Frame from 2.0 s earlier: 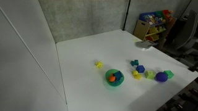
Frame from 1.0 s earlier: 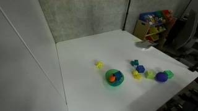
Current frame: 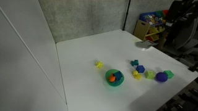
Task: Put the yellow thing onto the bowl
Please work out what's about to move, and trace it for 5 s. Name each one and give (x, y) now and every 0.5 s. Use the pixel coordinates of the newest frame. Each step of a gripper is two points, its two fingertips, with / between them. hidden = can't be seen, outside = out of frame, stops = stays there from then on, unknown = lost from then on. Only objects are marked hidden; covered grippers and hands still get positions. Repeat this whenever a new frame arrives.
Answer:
gripper: (187, 28)/(169, 32) (157, 40)/(145, 42) (135, 44)/(125, 46) (130, 44)/(120, 46) (129, 50)/(119, 52) (121, 55)/(113, 57) (115, 58)/(107, 61) (110, 61)/(102, 64) (106, 61)/(98, 64) (104, 63)/(97, 65) (102, 63)/(99, 64)

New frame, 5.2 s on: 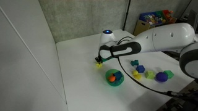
yellow spiky star toy: (99, 64) (100, 63) (100, 60) (100, 57) (102, 56) (104, 58) (110, 66) (117, 73) (119, 78) (119, 79) (119, 80)
gripper: (102, 63)/(100, 63) (102, 61)/(101, 62) (103, 59)/(102, 60) (102, 55)/(101, 55) (103, 53)/(102, 53) (105, 55)/(104, 55) (112, 64)/(111, 64) (120, 71)/(119, 71) (121, 75)/(121, 75) (121, 75)/(119, 77) (127, 70)/(120, 74)

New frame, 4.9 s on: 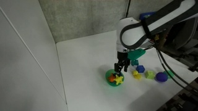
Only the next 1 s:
gripper: (126, 71)/(120, 76) (133, 59)/(125, 63) (147, 52)/(137, 55)

